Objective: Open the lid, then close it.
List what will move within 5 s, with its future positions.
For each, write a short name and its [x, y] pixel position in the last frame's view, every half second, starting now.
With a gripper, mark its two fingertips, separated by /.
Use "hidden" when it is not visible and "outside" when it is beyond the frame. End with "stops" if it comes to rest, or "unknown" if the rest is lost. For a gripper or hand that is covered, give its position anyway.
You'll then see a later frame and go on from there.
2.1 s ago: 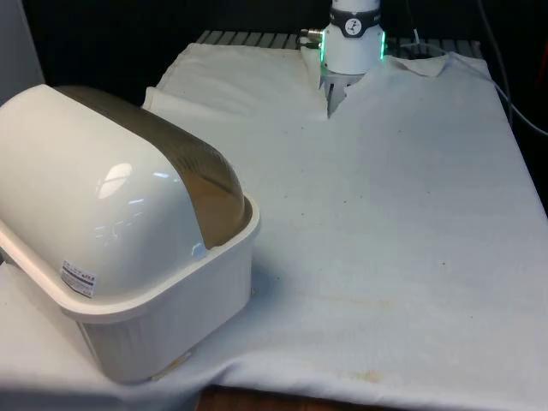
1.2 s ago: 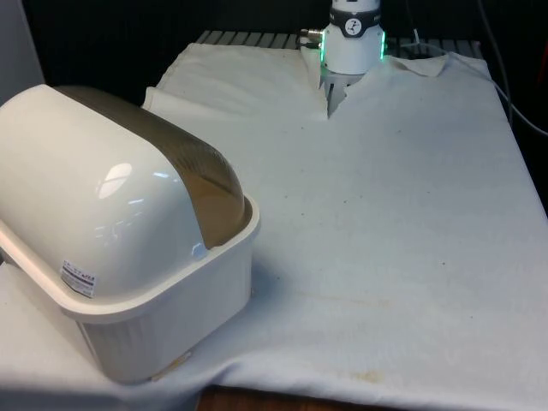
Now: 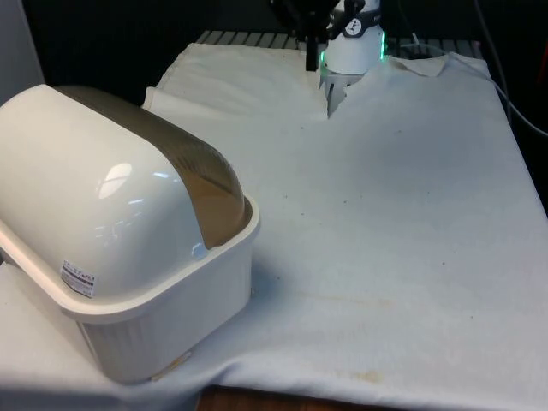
black robot gripper: [308, 69]/[314, 69] [290, 107]/[296, 108] [282, 126]/[288, 127] [273, 138]/[279, 139] [260, 146]/[267, 147] [247, 142]/[254, 143] [239, 142]/[246, 143] [231, 144]/[238, 145] [218, 150]/[225, 151] [205, 157]/[212, 156] [194, 159]/[201, 157]

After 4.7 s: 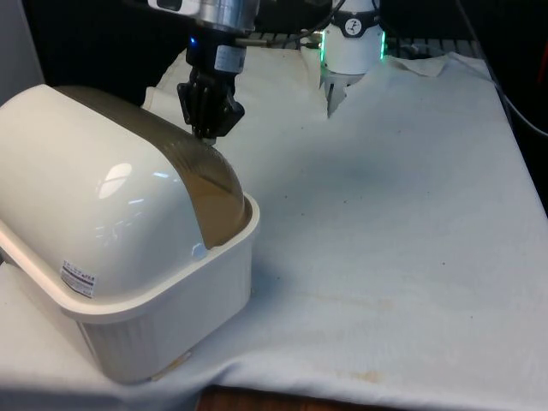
translucent brown lid: [166, 154] [158, 155] [154, 154] [152, 152] [150, 150] [146, 148] [142, 146] [137, 145] [133, 144] [130, 144] [128, 144]
black robot gripper: [200, 159]/[207, 158] [190, 158]/[196, 157] [179, 148]/[185, 146] [168, 131]/[174, 129] [157, 115]/[162, 112] [148, 107]/[154, 105] [142, 106]/[147, 104] [135, 106]/[140, 104] [123, 97]/[128, 94] [109, 79]/[114, 76] [104, 77]/[110, 74]

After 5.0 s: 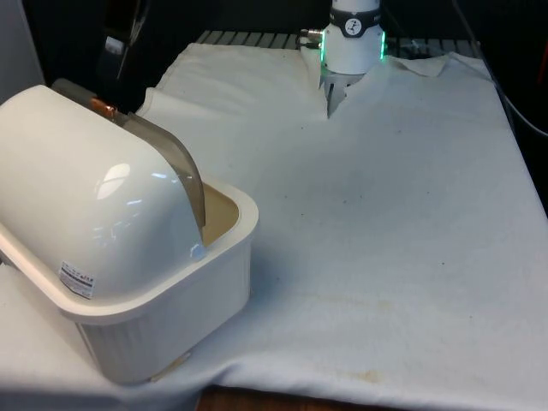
translucent brown lid: [128, 144] [126, 144] [125, 144] [124, 144] [125, 144] [131, 144] [138, 146] [150, 151] [157, 155] [165, 156] [166, 155]
black robot gripper: [104, 77]/[110, 74] [94, 77]/[99, 74] [90, 88]/[96, 85] [86, 98]/[92, 96] [85, 106]/[91, 104] [92, 101]/[98, 99] [102, 100]/[108, 98] [126, 114]/[132, 111] [149, 124]/[155, 121] [170, 116]/[175, 114] [195, 82]/[200, 80]

